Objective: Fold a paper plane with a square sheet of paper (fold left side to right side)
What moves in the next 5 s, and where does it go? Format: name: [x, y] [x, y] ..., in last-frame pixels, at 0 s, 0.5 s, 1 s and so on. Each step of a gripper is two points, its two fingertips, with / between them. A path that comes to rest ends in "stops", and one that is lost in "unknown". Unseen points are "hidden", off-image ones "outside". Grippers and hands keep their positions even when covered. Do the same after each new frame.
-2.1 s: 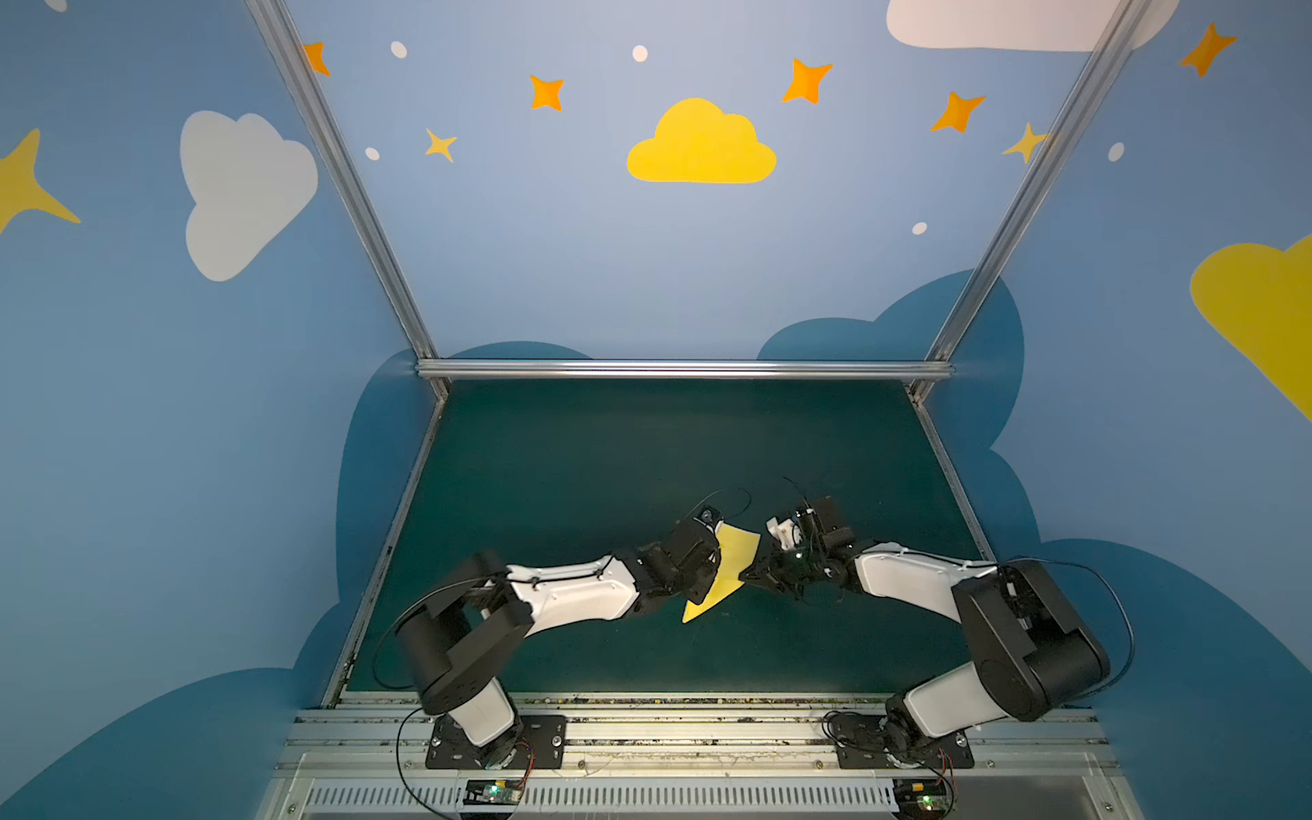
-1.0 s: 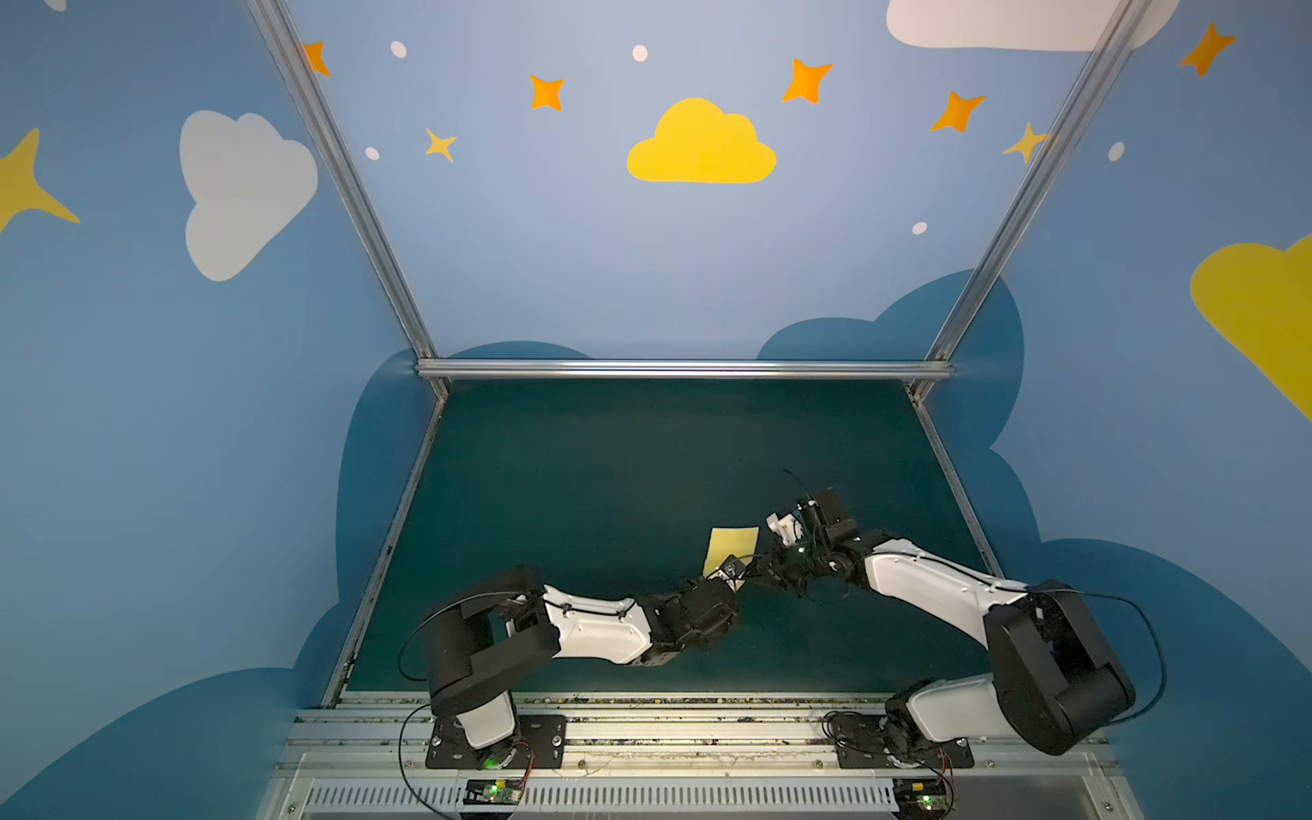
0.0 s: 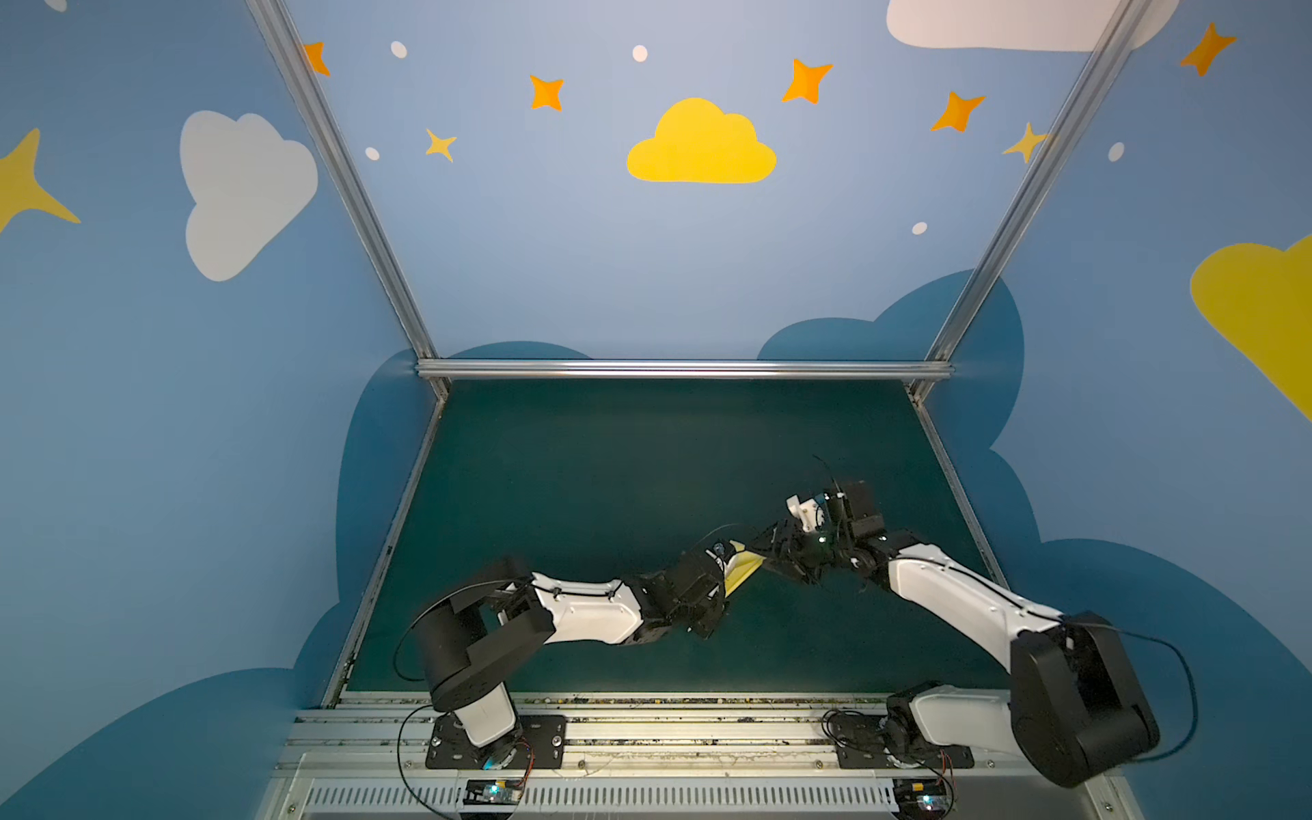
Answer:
robot's right gripper: [746, 547]/[762, 562] [762, 592]/[762, 592] [731, 595]/[731, 595] stops

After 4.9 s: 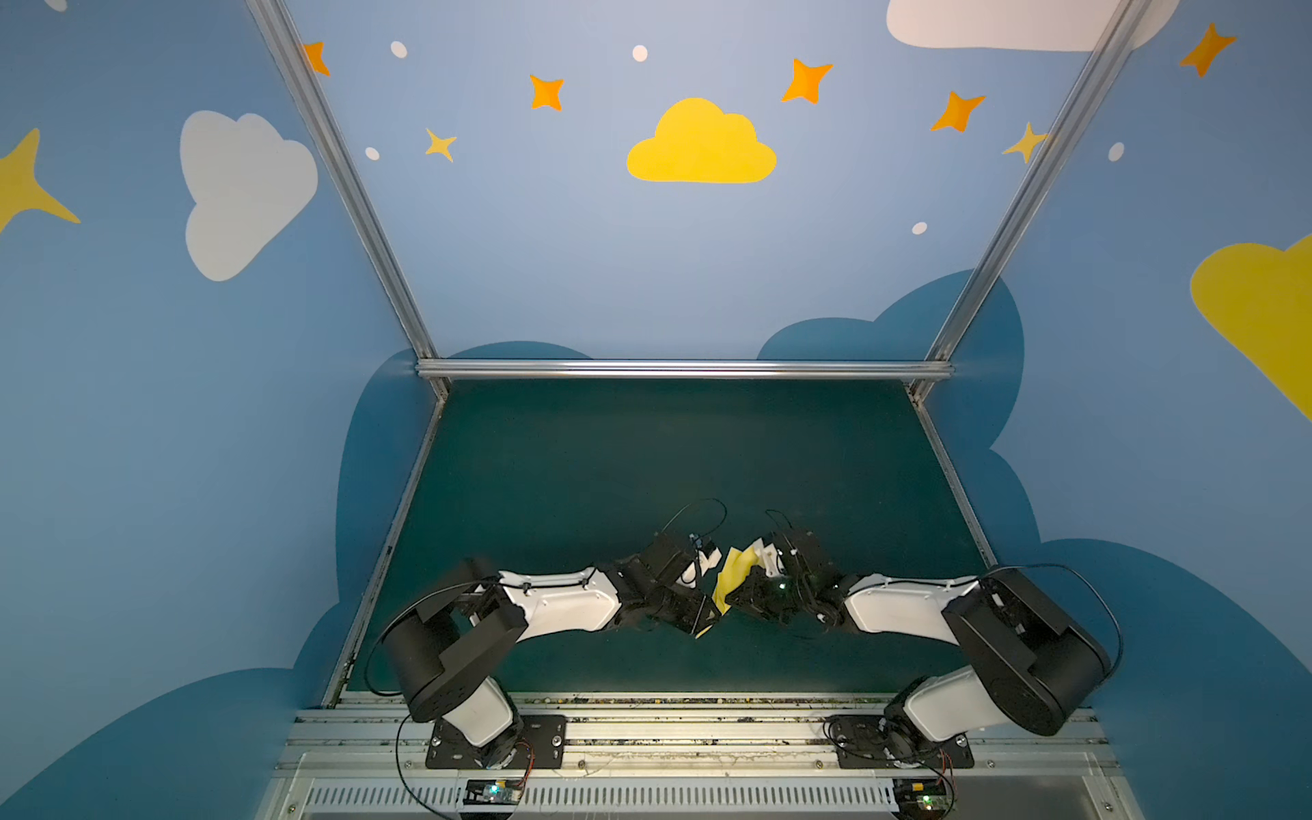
robot's left gripper: [712, 613]/[720, 619] [714, 622]/[718, 624] [714, 627]/[715, 627] [717, 627]/[717, 627] [717, 627]/[717, 627] [712, 625]/[712, 625] [708, 620]/[708, 620] [706, 620]/[706, 620] [704, 620]/[705, 620] [700, 601]/[700, 601] [708, 620]/[708, 620]
robot's right gripper: [728, 598]/[728, 598] [728, 598]/[728, 598] [734, 599]/[734, 599] [732, 614]/[732, 614] [723, 616]/[723, 616] [725, 611]/[725, 611] [718, 606]/[718, 606] [707, 602]/[707, 602] stops

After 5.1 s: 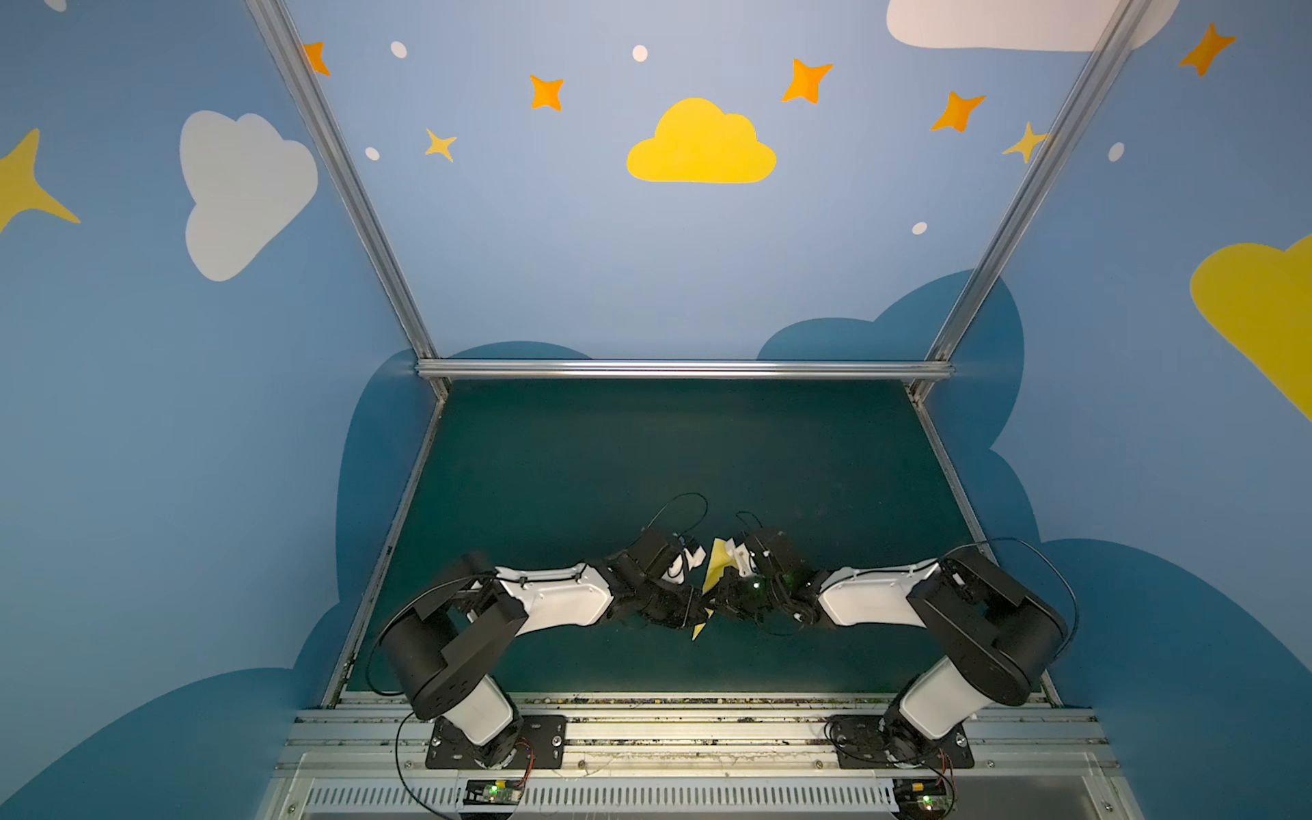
robot's left gripper: [707, 618]/[707, 618] [705, 620]/[705, 620] [696, 639]/[696, 639] [700, 631]/[700, 631] [707, 624]/[707, 624] [713, 622]/[713, 622] [715, 622]/[715, 622] [714, 622]/[714, 622] [714, 622]/[714, 622] [708, 619]/[708, 619] [676, 561]/[697, 564]
robot's right gripper: [701, 601]/[702, 601] [702, 601]/[702, 602] [702, 602]/[702, 602] [702, 602]/[702, 602] [702, 602]/[702, 602] [715, 594]/[715, 594] [734, 581]/[734, 581] [758, 550]/[758, 550] [765, 548]/[765, 548] [735, 582]/[735, 582] [762, 594]/[763, 594]

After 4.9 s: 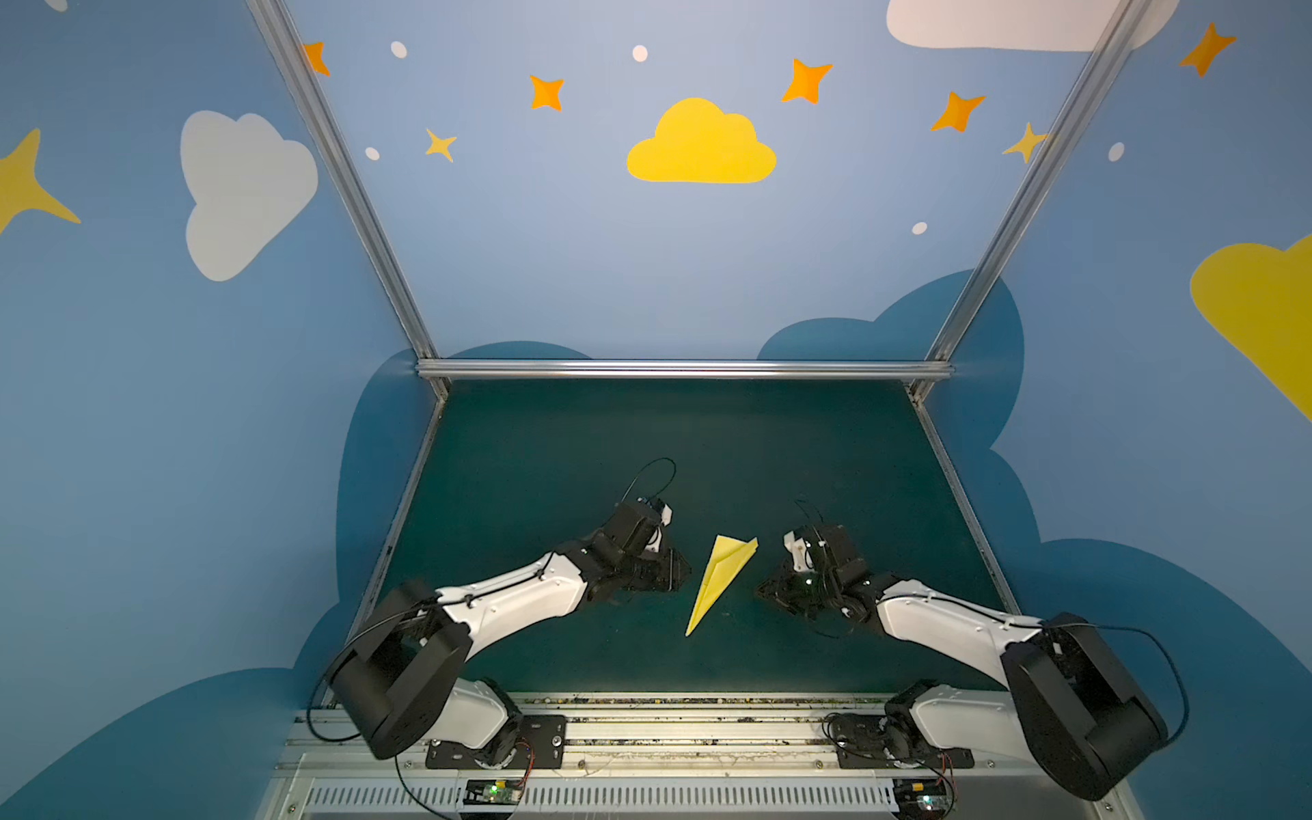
yellow paper sheet: [720, 574] [720, 574] [732, 588] [726, 582] [691, 556] [670, 569] stops
robot's left gripper: [674, 569]/[692, 572] [702, 556]/[722, 558] [718, 572]/[731, 574] [729, 560]/[731, 561] [696, 531]/[696, 531] [661, 549]/[678, 554] [653, 567]/[677, 576] [659, 536]/[694, 549] [535, 465]/[595, 468] [483, 526]/[534, 520] [499, 495]/[547, 493]
robot's right gripper: [756, 590]/[756, 590] [748, 584]/[748, 584] [736, 576]/[736, 576] [736, 576]/[736, 576] [748, 585]/[748, 585] [742, 601]/[742, 601] [744, 600]/[744, 600] [745, 568]/[767, 580] [835, 498]/[885, 512] [854, 525]/[905, 533] [841, 500]/[888, 504]

